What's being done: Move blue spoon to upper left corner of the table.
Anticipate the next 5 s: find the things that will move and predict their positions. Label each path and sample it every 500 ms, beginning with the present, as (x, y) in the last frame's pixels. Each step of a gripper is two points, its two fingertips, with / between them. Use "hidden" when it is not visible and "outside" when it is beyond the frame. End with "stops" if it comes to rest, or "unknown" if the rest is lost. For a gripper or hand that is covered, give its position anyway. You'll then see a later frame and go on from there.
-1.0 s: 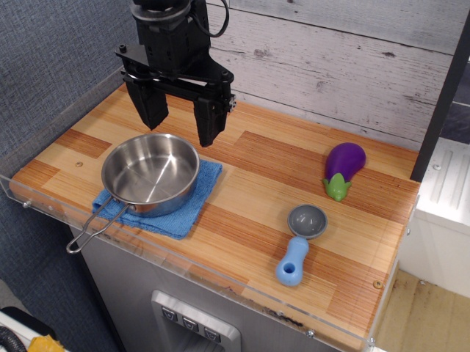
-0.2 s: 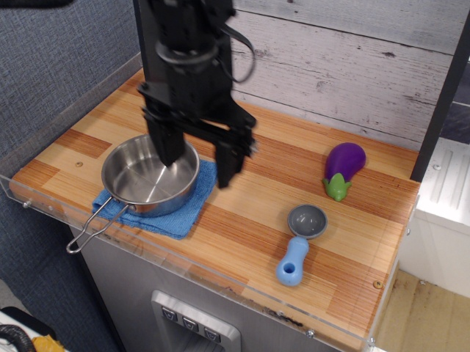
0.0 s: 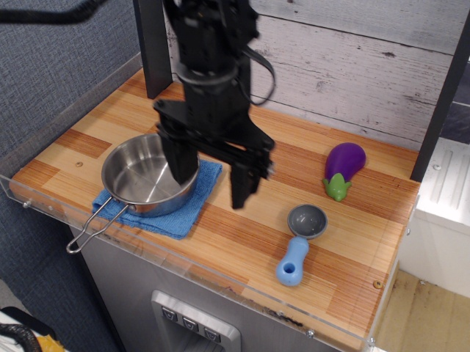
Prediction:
blue spoon with gray bowl: (300, 243) (300, 243) (300, 243) (300, 243) (300, 243) (280, 170) (243, 87) (177, 81) (149, 99) (154, 108) (154, 108)
black robot gripper: (182, 183)/(238, 208) (216, 213)/(275, 239) (245, 252)/(301, 279) (259, 266)/(315, 292) (272, 275)/(315, 295) (254, 198)/(288, 213) (219, 113)/(246, 122) (153, 102)/(177, 110) (127, 120)/(147, 126) (129, 106)/(165, 116) (137, 64)/(181, 78)

